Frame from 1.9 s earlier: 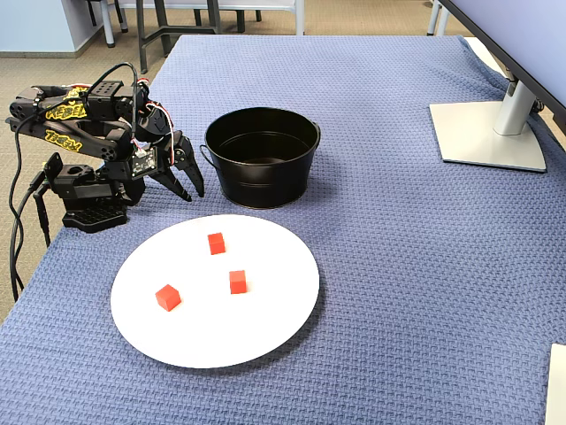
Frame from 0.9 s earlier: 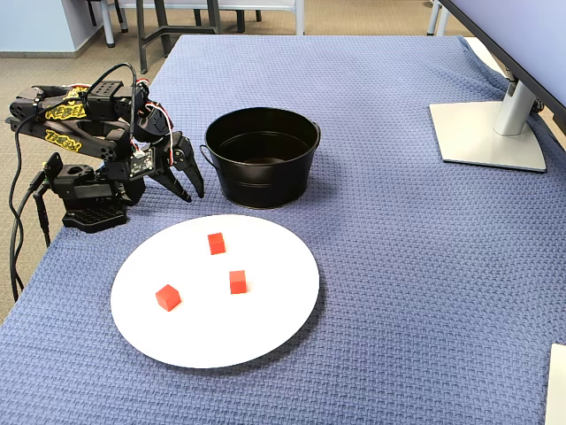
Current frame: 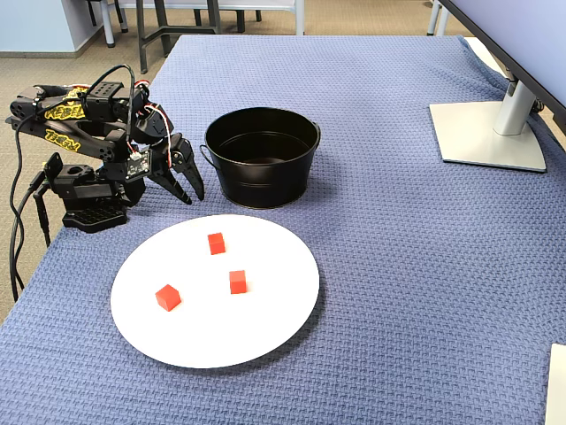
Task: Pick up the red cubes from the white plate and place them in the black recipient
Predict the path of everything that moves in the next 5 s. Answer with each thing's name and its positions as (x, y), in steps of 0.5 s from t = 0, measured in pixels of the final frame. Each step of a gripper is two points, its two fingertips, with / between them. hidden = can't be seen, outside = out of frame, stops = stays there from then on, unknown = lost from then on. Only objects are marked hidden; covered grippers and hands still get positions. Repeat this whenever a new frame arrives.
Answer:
red cube: (217, 243) (217, 243) (217, 243) (217, 243) (217, 238) (220, 213) (231, 179) (261, 131) (256, 156) stops
gripper: (194, 204)/(194, 204) (187, 197)/(198, 193) (193, 217)/(215, 209) (200, 244)/(222, 236) (203, 255)/(219, 250) (208, 251)/(210, 250) (224, 181)/(227, 179) (257, 125)/(272, 115) (243, 194)/(268, 185) (227, 263)/(251, 261) (223, 277)/(247, 273)

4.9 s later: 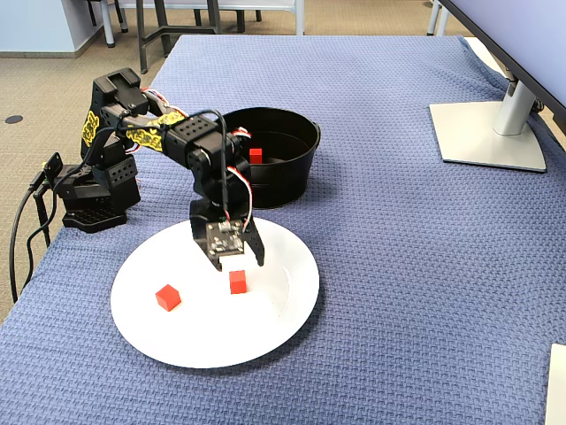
red cube: (237, 282) (233, 283) (230, 262) (234, 164) (245, 130) (256, 164) stops
red cube: (168, 297) (168, 297) (168, 297) (168, 297) (168, 297) (168, 297) (168, 297) (168, 297) (167, 298) (175, 290) (222, 177)
gripper: (225, 274)/(249, 270) (224, 292)/(247, 288) (224, 284)/(228, 284) (232, 158)/(235, 156) (242, 122)/(263, 107) (205, 195)/(228, 186) (168, 270)/(188, 259) (150, 305)/(170, 292) (154, 316)/(168, 307) (170, 301)/(174, 300) (218, 187)/(222, 185)

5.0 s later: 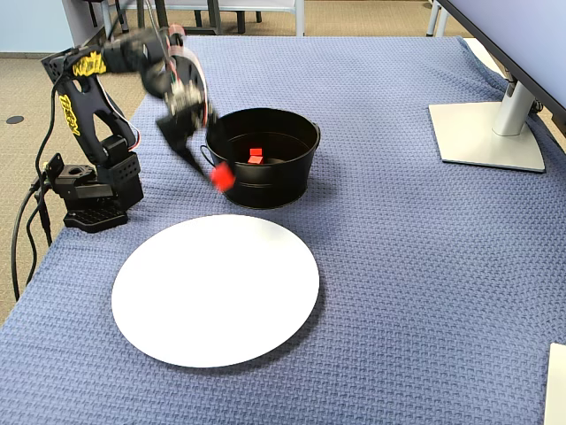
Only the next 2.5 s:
red cube: (222, 177) (247, 171) (272, 165) stops
gripper: (218, 187)/(222, 185) (256, 127)/(258, 125) (249, 128)/(264, 117) (203, 153)/(207, 151) (189, 204)/(189, 204) (191, 203)/(191, 203)

